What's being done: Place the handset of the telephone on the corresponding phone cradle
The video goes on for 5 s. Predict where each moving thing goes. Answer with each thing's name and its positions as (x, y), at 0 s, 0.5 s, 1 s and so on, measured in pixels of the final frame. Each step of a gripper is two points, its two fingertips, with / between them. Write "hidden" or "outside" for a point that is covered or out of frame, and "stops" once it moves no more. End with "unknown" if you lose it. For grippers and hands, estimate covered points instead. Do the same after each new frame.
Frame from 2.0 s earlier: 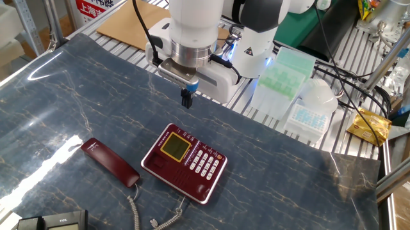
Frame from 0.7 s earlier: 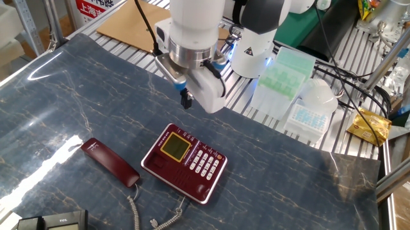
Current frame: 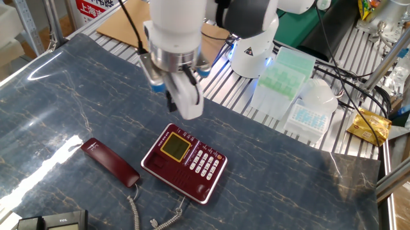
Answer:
gripper: (171, 109)/(171, 109) (161, 111)/(161, 111) (160, 112)/(160, 112) (159, 112)/(159, 112) (160, 113)/(160, 113) (159, 113)/(159, 113) (146, 120)/(146, 120) (130, 126)/(130, 126) (120, 128)/(120, 128) (114, 132)/(114, 132) (109, 137)/(109, 137)

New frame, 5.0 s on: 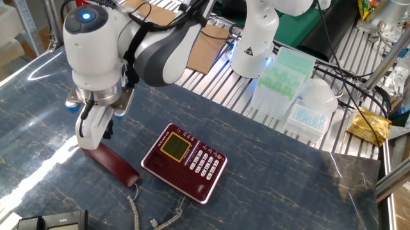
gripper: (109, 137)/(109, 137) (110, 140)/(110, 140) (109, 143)/(109, 143) (109, 144)/(109, 144) (110, 144)/(110, 144) (109, 145)/(109, 145) (106, 148)/(106, 148) (104, 154)/(104, 154) stops

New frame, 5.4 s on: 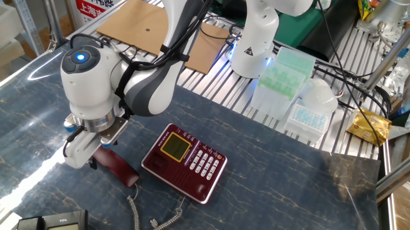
gripper: (106, 156)/(106, 156) (109, 153)/(102, 161) (116, 150)/(98, 172) (117, 151)/(98, 173) (117, 150)/(98, 173) (117, 150)/(99, 173) (117, 150)/(99, 173) (117, 150)/(99, 173) (112, 152)/(103, 164) (109, 148)/(100, 160) (110, 148)/(100, 160)

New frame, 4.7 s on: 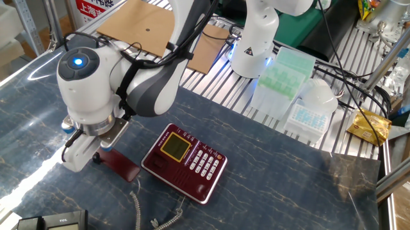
dark red telephone handset: (108, 157) (116, 154) (125, 152) (131, 152) (133, 152) (132, 152) (137, 152) (143, 152) (154, 153) (163, 155) (171, 160)
gripper: (110, 149)/(101, 161) (112, 148)/(102, 160) (125, 143)/(116, 156) (133, 144)/(124, 157) (133, 144)/(126, 157) (132, 144)/(126, 158) (134, 144)/(128, 157) (147, 142)/(140, 155) (156, 142)/(150, 155) (167, 148)/(160, 161) (173, 151)/(166, 164)

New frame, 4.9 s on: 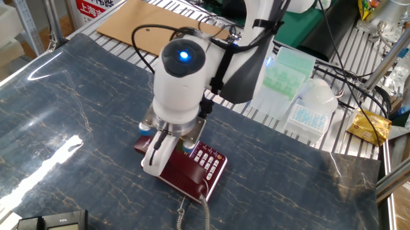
dark red telephone handset: (170, 159) (174, 164) (177, 167) (179, 170) (179, 171) (178, 173) (178, 175) stops
gripper: (171, 150)/(165, 163) (176, 154)/(169, 167) (179, 157)/(172, 170) (181, 160)/(174, 173) (181, 162)/(174, 174) (182, 161)/(175, 174) (182, 163)/(175, 175) (182, 163)/(175, 176) (182, 163)/(175, 176) (182, 163)/(175, 176) (185, 155)/(173, 182)

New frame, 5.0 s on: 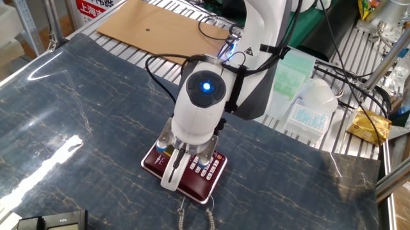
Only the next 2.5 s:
gripper: (185, 155)/(173, 182) (182, 148)/(176, 176) (178, 140)/(178, 168) (173, 133)/(180, 161) (168, 127)/(181, 154) (163, 121)/(181, 146)

